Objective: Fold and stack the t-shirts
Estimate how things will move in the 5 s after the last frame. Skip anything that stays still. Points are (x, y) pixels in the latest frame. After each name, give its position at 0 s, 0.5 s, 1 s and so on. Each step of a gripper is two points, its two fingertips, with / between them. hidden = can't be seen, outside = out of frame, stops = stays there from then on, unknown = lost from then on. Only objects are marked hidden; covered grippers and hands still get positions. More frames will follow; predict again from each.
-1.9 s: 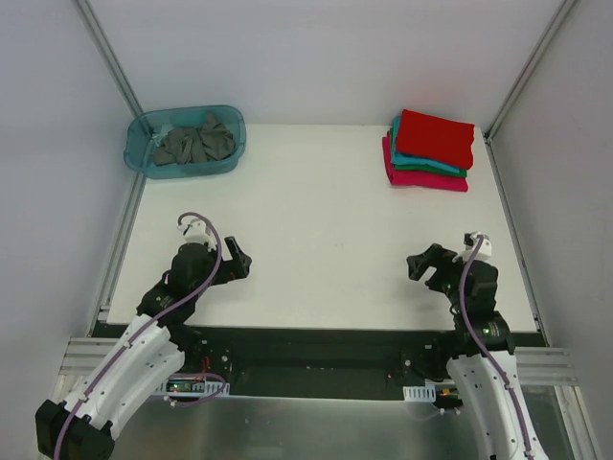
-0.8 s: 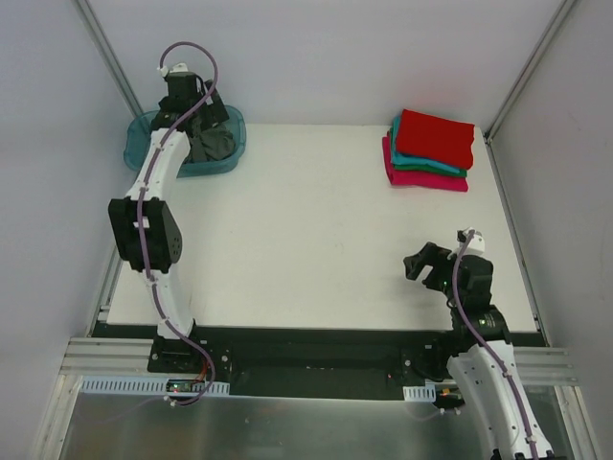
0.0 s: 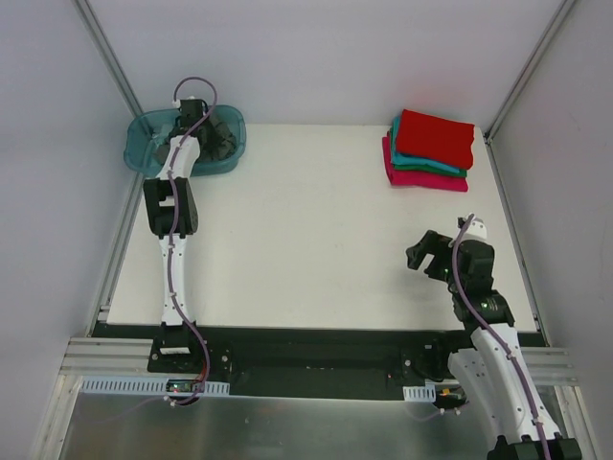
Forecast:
dark grey t-shirt: (197, 143) (206, 111) (222, 115) (300, 211) (331, 235) (333, 236) (333, 236) (332, 237) (328, 237) (328, 230) (330, 231)
robot's left gripper: (219, 142)/(220, 141) (192, 77)/(192, 77) (208, 18)/(209, 18) (322, 167)/(322, 167) (317, 200)/(345, 210) (250, 268)/(281, 266) (278, 263)/(295, 257) (287, 261)/(288, 261) (283, 260)/(284, 259) (265, 228)/(265, 228) (215, 180)/(215, 180)
robot's right gripper: (409, 250)/(438, 258) (414, 247)/(444, 254) (415, 248)/(445, 255) (419, 248)/(450, 255) (417, 250)/(447, 257) (400, 260)/(429, 267) (379, 265)/(409, 275) (381, 244)/(410, 258) (386, 239)/(401, 246) (400, 223)/(400, 223) (428, 206)/(428, 206)

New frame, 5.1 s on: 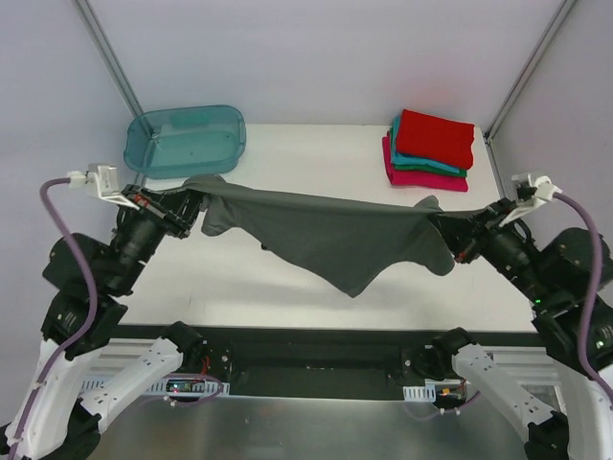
dark grey t-shirt: (330, 231) (343, 247) (352, 237) (352, 232) (351, 232) (351, 232) (340, 238) stops
robot's left gripper: (206, 181)/(207, 181) (228, 193)/(230, 192) (212, 229)/(243, 215) (226, 249)/(250, 236) (243, 248)/(252, 242) (248, 248)/(248, 248) (223, 259)/(224, 259) stops
robot's right gripper: (430, 212)/(430, 212) (425, 202)/(425, 202) (385, 191)/(416, 190) (416, 233)/(450, 244) (413, 254)/(442, 270) (406, 266)/(436, 282) (391, 291)/(420, 303) (385, 289)/(406, 301) (391, 294)/(405, 302) (395, 297)/(402, 302) (394, 302)/(402, 308)

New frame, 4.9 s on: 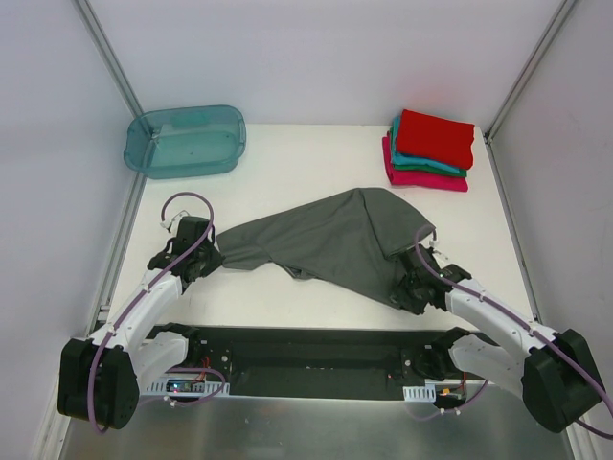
dark grey t-shirt: (339, 241) (339, 244) (324, 235) (302, 212) (301, 225) (294, 241) (310, 262) (315, 266) (315, 268) (315, 278) (315, 284)
robot's left gripper: (219, 260)/(220, 260) (219, 261)/(220, 260) (212, 226)/(213, 225) (166, 149)/(167, 148) (64, 128)/(65, 128) (150, 85)/(151, 85) (255, 176)/(256, 176) (258, 166)/(258, 166) (253, 183)/(253, 183) (241, 221)/(242, 221) (240, 253)/(240, 253)
robot's right gripper: (394, 301)/(403, 306) (395, 306)/(395, 306) (400, 248)/(400, 248) (443, 175)/(443, 175) (487, 183)/(487, 183) (454, 177)/(454, 177) (411, 211)/(411, 211) (405, 203)/(405, 203) (406, 201)/(406, 201) (412, 211)/(412, 211) (415, 218)/(415, 218)

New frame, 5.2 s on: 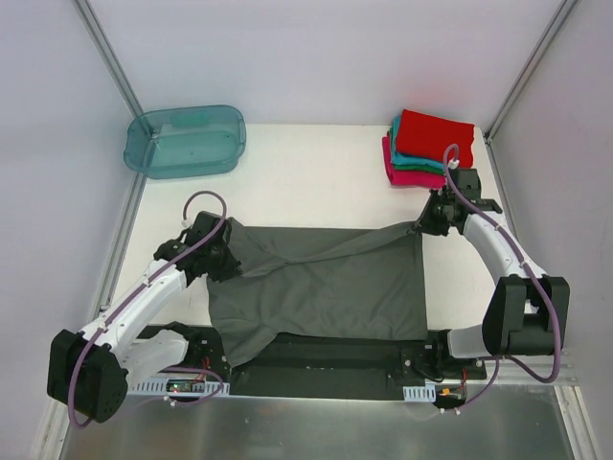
dark grey t-shirt: (315, 286) (315, 287) (315, 287) (314, 286) (314, 273) (315, 249) stops
robot's left gripper: (240, 271)/(240, 271) (221, 294)/(248, 277) (245, 225)/(274, 211) (220, 239)/(247, 223) (224, 224)/(249, 208) (229, 201)/(253, 184) (212, 242)/(240, 222) (232, 322)/(249, 307) (240, 316)/(240, 315) (244, 302)/(245, 301) (243, 295)/(243, 295)
robot's right gripper: (414, 227)/(415, 227) (409, 240)/(437, 253) (383, 230)/(409, 240) (384, 232)/(410, 243) (387, 219)/(411, 232) (395, 195)/(420, 209) (413, 230)/(441, 245) (406, 253)/(432, 266) (404, 255)/(430, 268) (406, 270)/(433, 285) (405, 293)/(422, 306)

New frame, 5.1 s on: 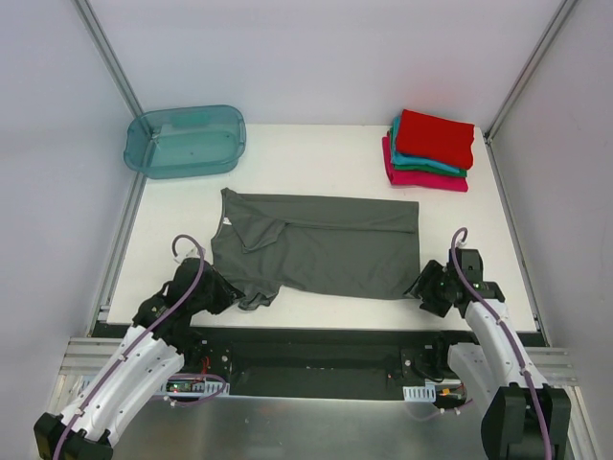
dark grey t-shirt: (313, 247) (313, 247) (313, 245) (315, 239) (316, 230) (318, 226) (318, 226) (318, 225) (319, 219) stops
robot's left gripper: (243, 294)/(243, 294) (242, 292)/(242, 291) (237, 274)/(238, 274) (236, 243)/(237, 242) (230, 209)/(231, 208) (241, 193)/(241, 192) (225, 199)/(252, 183) (265, 237)/(293, 226) (271, 200)/(299, 190) (268, 200)/(297, 192) (246, 206)/(276, 197)
robot's right gripper: (406, 294)/(420, 305) (408, 292)/(414, 297) (410, 290)/(410, 290) (409, 265)/(409, 265) (408, 235)/(408, 235) (409, 227)/(409, 227) (401, 209)/(427, 224) (376, 228)/(401, 236) (380, 231)/(407, 238) (382, 234)/(409, 240) (376, 233)/(403, 236)

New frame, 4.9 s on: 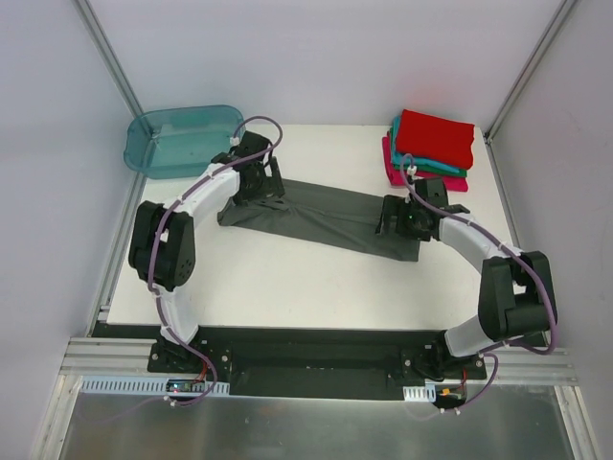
dark grey t-shirt: (319, 216) (318, 217) (316, 236) (326, 248) (327, 248) (329, 245) (328, 233) stops
robot's left gripper: (247, 204)/(278, 196) (229, 218)/(256, 204) (253, 197)/(276, 181) (260, 189)/(285, 174) (303, 198)/(331, 187) (309, 194)/(334, 180) (335, 174)/(356, 159) (315, 179)/(341, 170) (279, 278)/(309, 275) (276, 302)/(293, 300) (295, 308)/(295, 308)
robot's right gripper: (377, 232)/(405, 236) (376, 243)/(403, 250) (338, 308)/(365, 311) (317, 318)/(343, 309) (353, 287)/(383, 287) (341, 299)/(368, 299) (320, 307)/(346, 302) (340, 289)/(368, 286) (348, 299)/(376, 301) (344, 306)/(373, 311) (342, 309)/(368, 313)

